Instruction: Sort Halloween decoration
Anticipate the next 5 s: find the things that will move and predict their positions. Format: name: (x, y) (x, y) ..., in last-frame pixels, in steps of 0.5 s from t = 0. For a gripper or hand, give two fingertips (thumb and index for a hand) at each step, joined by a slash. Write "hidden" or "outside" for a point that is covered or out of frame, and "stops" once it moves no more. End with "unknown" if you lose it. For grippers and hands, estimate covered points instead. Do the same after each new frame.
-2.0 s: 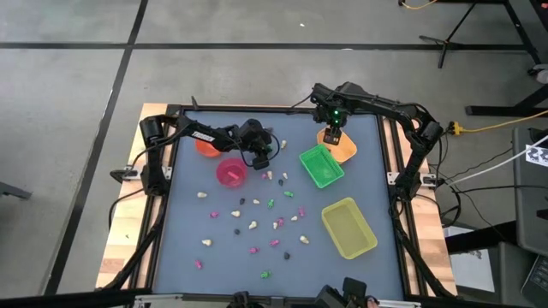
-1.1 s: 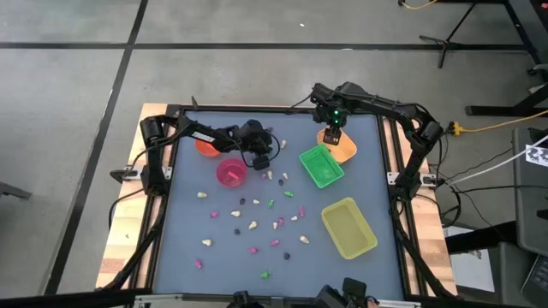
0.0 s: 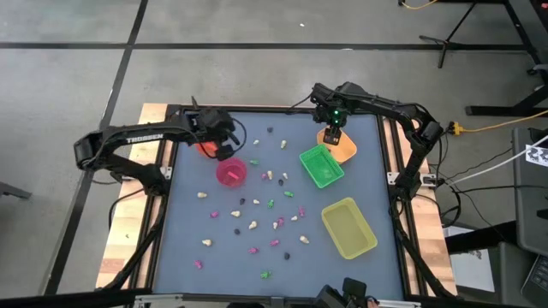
robot's left gripper: (225, 133)/(226, 134) (212, 132)/(213, 134) (210, 129)/(214, 136) (214, 135)/(218, 144) (210, 154)/(213, 162) (211, 177)/(211, 186) (204, 190)/(203, 200) stops

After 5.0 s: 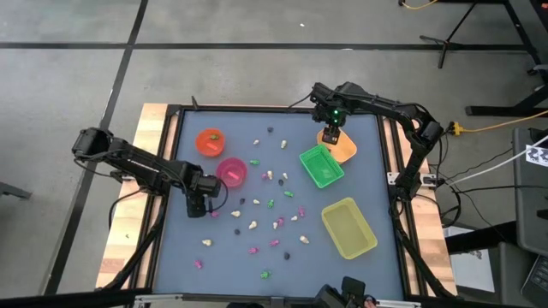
hand on the right: outside outside outside outside outside outside outside (364, 305)/(368, 293) (346, 300)/(334, 281) (328, 302)/(316, 283) (306, 303)/(297, 290)
robot's left gripper: (201, 193)/(202, 200) (201, 195)/(202, 199) (205, 194)/(206, 199) (222, 188)/(223, 193) (228, 169)/(230, 173) (230, 165)/(232, 172) (229, 163)/(233, 172) (231, 163)/(234, 172) (233, 163)/(237, 172) stops
robot's right gripper: (331, 134)/(334, 124) (331, 134)/(334, 124) (331, 134)/(334, 124) (330, 134)/(333, 124) (330, 133)/(333, 124) (330, 133)/(333, 124) (330, 133)/(333, 124) (334, 126)/(335, 116) (309, 119)/(307, 108) (294, 131)/(292, 121) (287, 144)/(282, 134)

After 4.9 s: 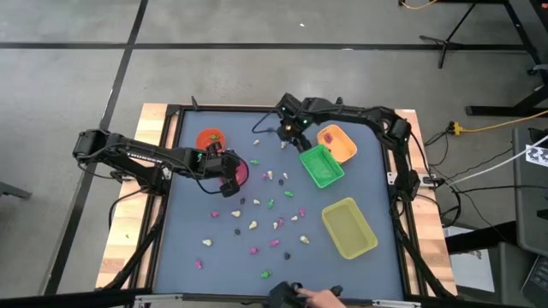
robot's right gripper: (288, 142)/(283, 133) (288, 148)/(282, 139) (288, 147)/(282, 139) (288, 147)/(282, 139) (285, 144)/(283, 140) (288, 149)/(285, 146) (288, 154)/(286, 151) (288, 154)/(286, 151) (288, 153)/(286, 150) (286, 155)/(283, 152) (286, 150)/(283, 147)

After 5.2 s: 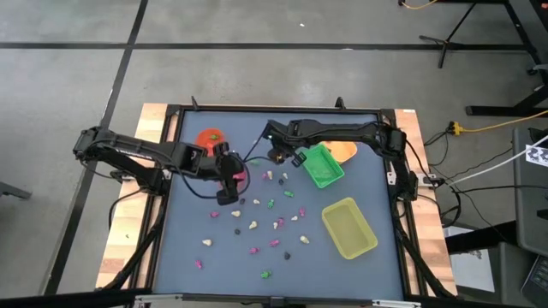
robot's left gripper: (242, 170)/(243, 181) (242, 175)/(243, 185) (241, 182)/(242, 192) (233, 193)/(236, 203) (231, 197)/(234, 207) (227, 208)/(229, 218) (219, 233)/(219, 244) (215, 238)/(215, 249) (208, 237)/(209, 247) stops
robot's right gripper: (279, 150)/(277, 147) (250, 166)/(247, 162) (241, 168)/(239, 165) stops

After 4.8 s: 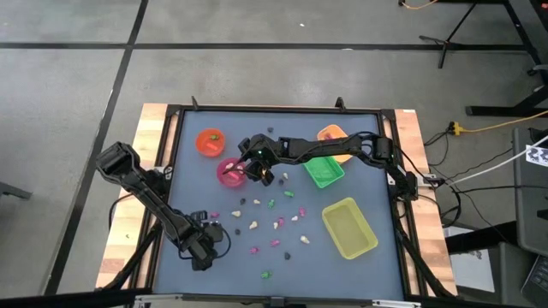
robot's left gripper: (209, 238)/(209, 248) (209, 239)/(209, 246) (209, 240)/(209, 245) (213, 236)/(213, 241) (226, 222)/(228, 227) (246, 199)/(247, 205) (244, 174)/(246, 179) (233, 165)/(234, 170) (229, 163)/(231, 170) stops
robot's right gripper: (243, 171)/(237, 162) (243, 171)/(237, 162) (243, 171)/(237, 162) (245, 161)/(241, 151) (251, 156)/(247, 146) (279, 154)/(275, 143) (294, 160)/(292, 148) (294, 175)/(293, 164) (300, 177)/(299, 166) (299, 180)/(298, 170) (307, 193)/(303, 182)

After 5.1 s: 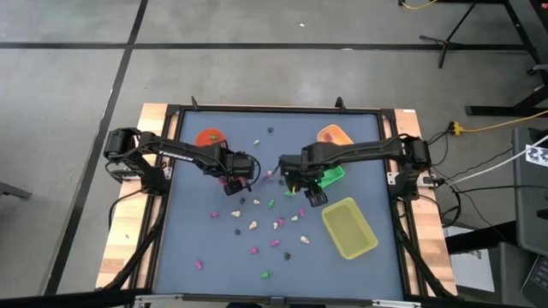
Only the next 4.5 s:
robot's right gripper: (308, 195)/(304, 185) (305, 215)/(298, 206) (305, 216)/(297, 207) (305, 214)/(297, 205) (304, 215)/(297, 207) (302, 213)/(298, 209) (301, 212)/(299, 210) (302, 211)/(300, 209) (308, 200)/(306, 198) (318, 174)/(317, 172)

